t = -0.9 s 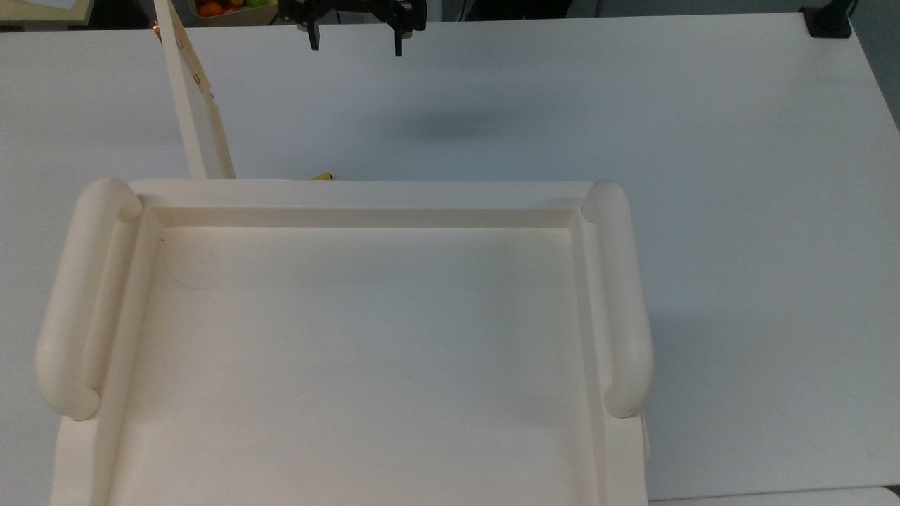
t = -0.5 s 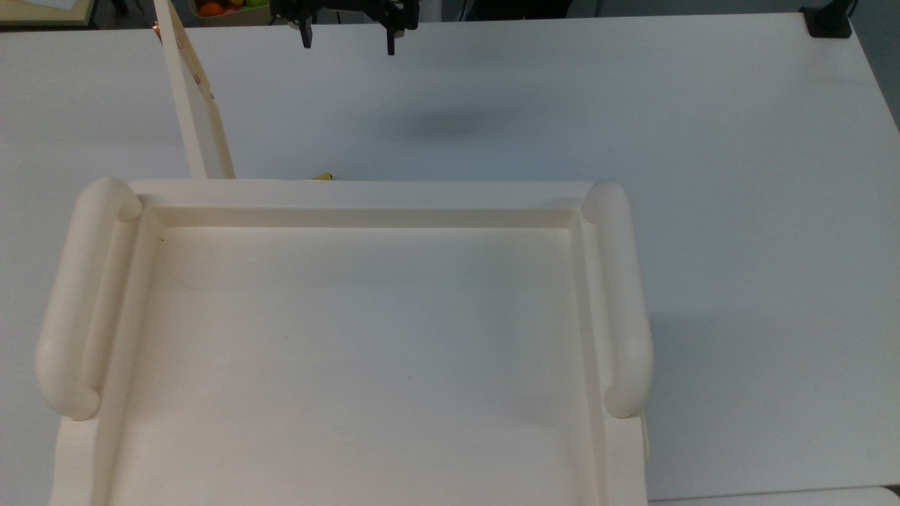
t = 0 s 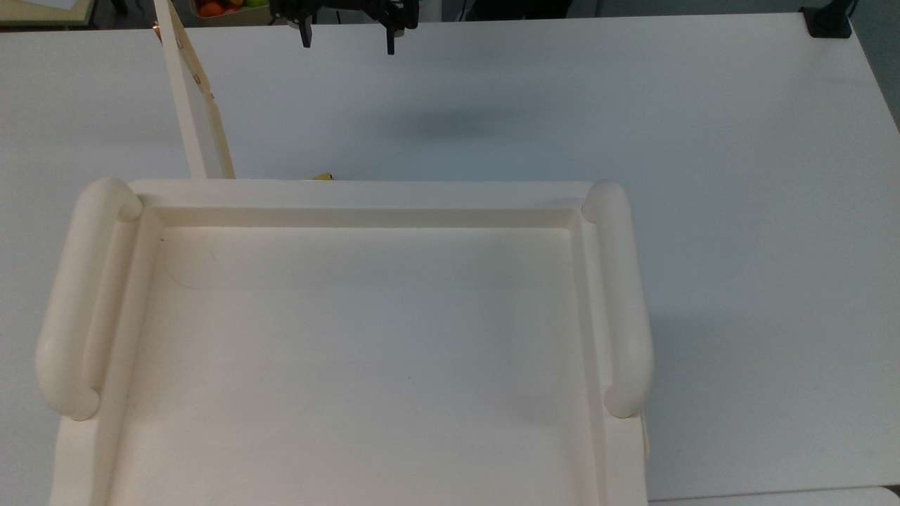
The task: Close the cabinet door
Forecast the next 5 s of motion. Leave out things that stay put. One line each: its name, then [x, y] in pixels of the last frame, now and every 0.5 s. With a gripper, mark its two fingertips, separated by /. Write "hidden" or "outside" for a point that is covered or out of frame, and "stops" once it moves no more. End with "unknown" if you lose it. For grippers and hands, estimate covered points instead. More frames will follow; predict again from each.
white wooden cabinet door: [197, 110] [197, 110] [197, 110] [197, 110] [197, 110] [197, 110] [222, 121] hidden hidden hidden hidden
gripper: [314, 47]/[389, 51] [307, 30]/[384, 35] [336, 45]/[351, 46] [319, 18]/[320, 18] outside [104, 51]/[105, 51] [164, 71]/[164, 71] [356, 90]/[357, 90] [350, 110]/[351, 110] [376, 134]/[376, 134] [374, 125]/[374, 125]

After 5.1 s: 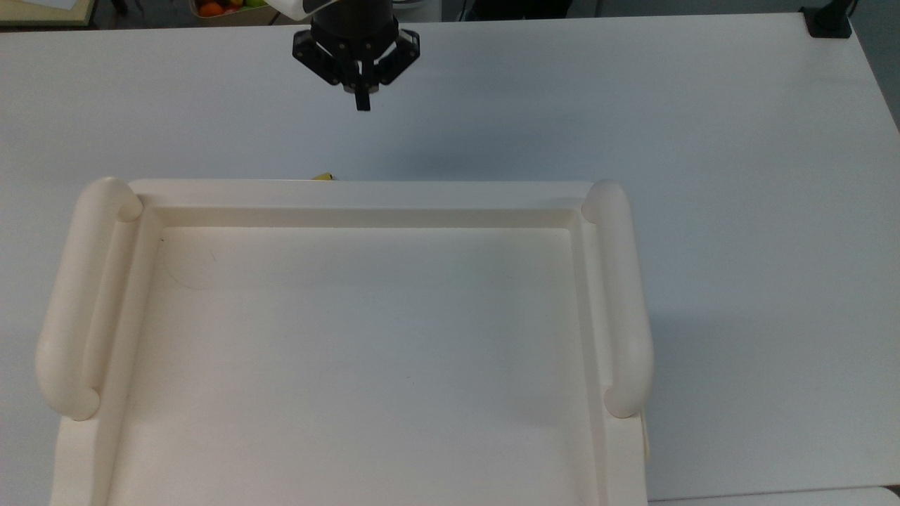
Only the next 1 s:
gripper: [366, 109]/[367, 109] [347, 61]/[349, 61] [310, 56]/[366, 55]

